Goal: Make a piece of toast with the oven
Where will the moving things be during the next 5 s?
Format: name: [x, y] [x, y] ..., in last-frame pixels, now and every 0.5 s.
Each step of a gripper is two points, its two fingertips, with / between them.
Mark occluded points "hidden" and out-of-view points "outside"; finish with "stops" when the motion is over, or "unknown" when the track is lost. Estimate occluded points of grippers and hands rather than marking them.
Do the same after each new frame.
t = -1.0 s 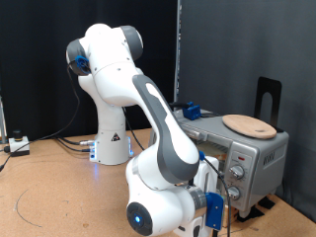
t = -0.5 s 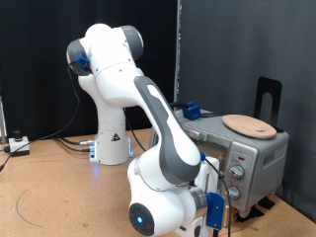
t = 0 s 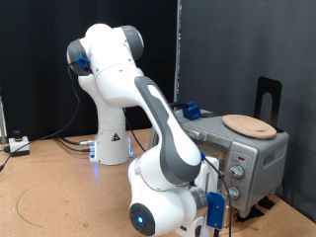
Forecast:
gripper: [218, 207]/[221, 178] [218, 207]/[221, 178] [226, 202]/[229, 174] [225, 203]/[229, 175] [225, 204]/[228, 177] [225, 204]/[228, 177] [225, 204]/[228, 176] [225, 204]/[228, 177] [224, 206]/[227, 178] [219, 210]/[222, 182] [222, 210]/[225, 182]

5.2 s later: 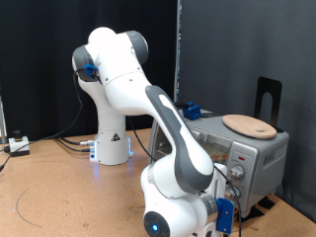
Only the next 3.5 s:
gripper: [224, 211]/[227, 184] [227, 209]/[230, 184] [231, 198]/[231, 191] [231, 196]/[231, 193] [231, 196]/[231, 192] [231, 196]/[230, 192] [231, 196]/[230, 192] [225, 205]/[224, 195]

